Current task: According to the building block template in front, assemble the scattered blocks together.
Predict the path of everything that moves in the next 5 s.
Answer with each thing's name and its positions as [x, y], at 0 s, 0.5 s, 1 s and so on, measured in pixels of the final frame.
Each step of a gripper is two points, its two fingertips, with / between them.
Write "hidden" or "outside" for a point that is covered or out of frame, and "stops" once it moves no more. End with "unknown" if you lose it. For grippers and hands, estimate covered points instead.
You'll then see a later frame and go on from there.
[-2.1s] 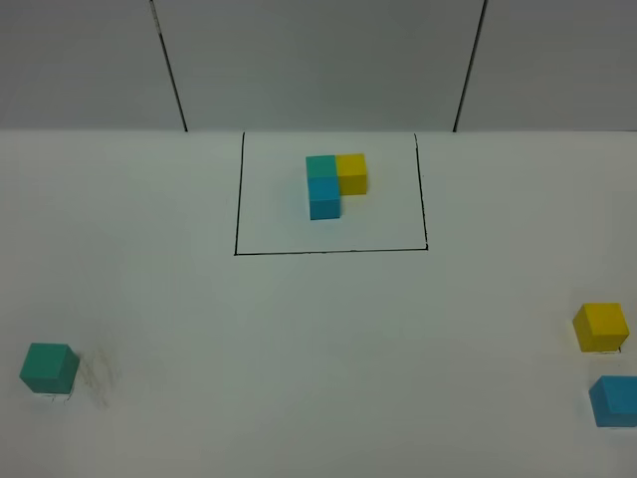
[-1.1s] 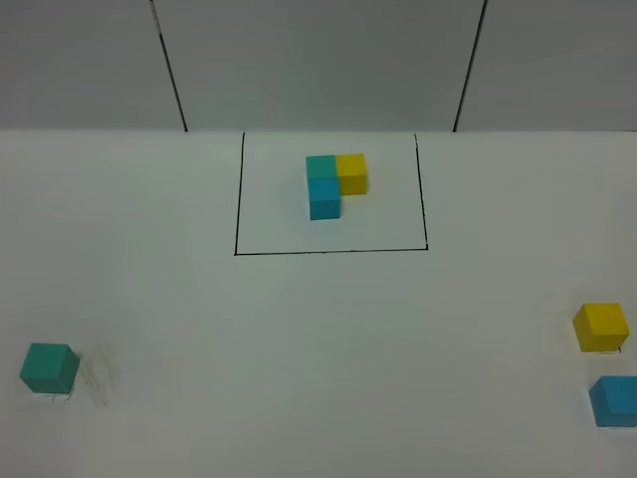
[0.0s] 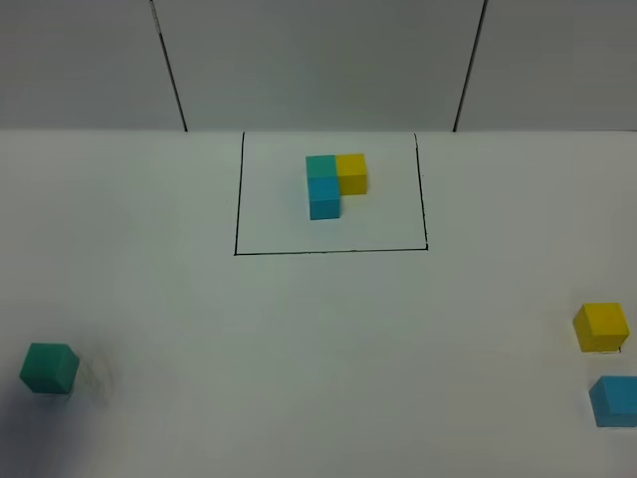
green cube: [50, 368] [50, 368] [50, 368] [49, 368] [46, 367] [158, 302] [271, 302] [309, 340] stops
left gripper: outside [64, 352]/[0, 356] [74, 358]/[3, 363] [81, 366]/[10, 371] [68, 367]/[17, 370] [169, 300]/[146, 316] [277, 290]/[267, 317] [314, 328]/[308, 356] [316, 330]/[310, 357] [317, 310]/[287, 332] outside

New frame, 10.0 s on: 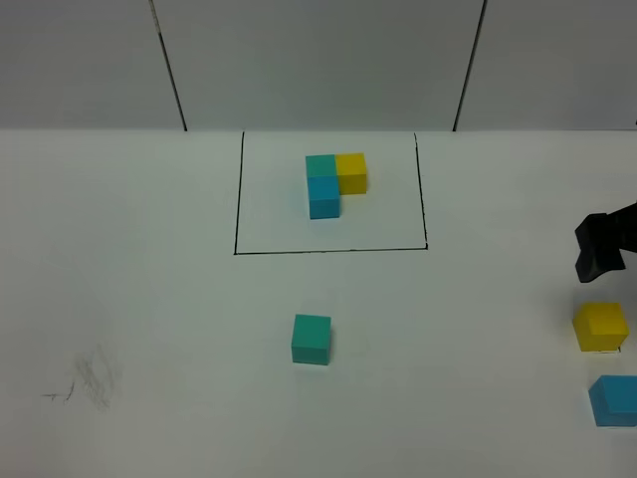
yellow cube: [601, 327] [601, 327] [601, 327] [560, 306] [483, 283] [408, 296] [376, 315] [357, 331] [345, 339] stops
right gripper: [584, 278]/[635, 271] [573, 305]/[635, 299] [565, 333]/[634, 326] [549, 326]/[578, 307] [486, 307]/[493, 277] [414, 318]/[414, 288] [378, 336]/[379, 305] [356, 349]/[358, 319] [344, 356]/[346, 326] stops

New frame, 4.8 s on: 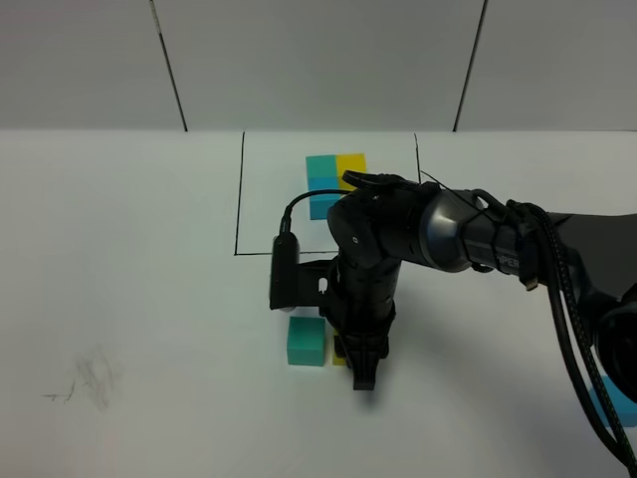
blue cube: [617, 401] [617, 401] [617, 401] [617, 401] [617, 401] [617, 401] [617, 401] [617, 402] [609, 408] [539, 429] [433, 438]
right gripper: [349, 358]/[351, 329] [346, 358]/[348, 329] [343, 358]/[345, 329] [344, 336]/[370, 333] [463, 311]/[521, 313] [587, 340]/[635, 334] [584, 391]/[635, 387] [579, 410]/[635, 406] [583, 420]/[627, 415] [509, 444]/[561, 441] [401, 448]/[458, 452]

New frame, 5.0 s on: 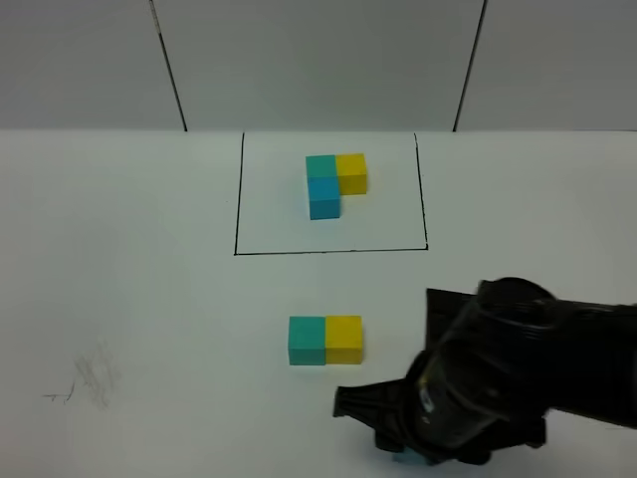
blue cube: [418, 437] [322, 415] [285, 405] [289, 401] [300, 394] [306, 383] [310, 372] [309, 370] [306, 374] stops
right gripper: [386, 445]/[444, 450] [291, 423]/[351, 427] [255, 422]/[313, 416] [259, 415]/[315, 409] [273, 405]/[325, 401] [280, 393]/[331, 389] [284, 382]/[334, 378] [283, 380]/[333, 376] [267, 390]/[347, 381] [279, 363]/[368, 341] outside

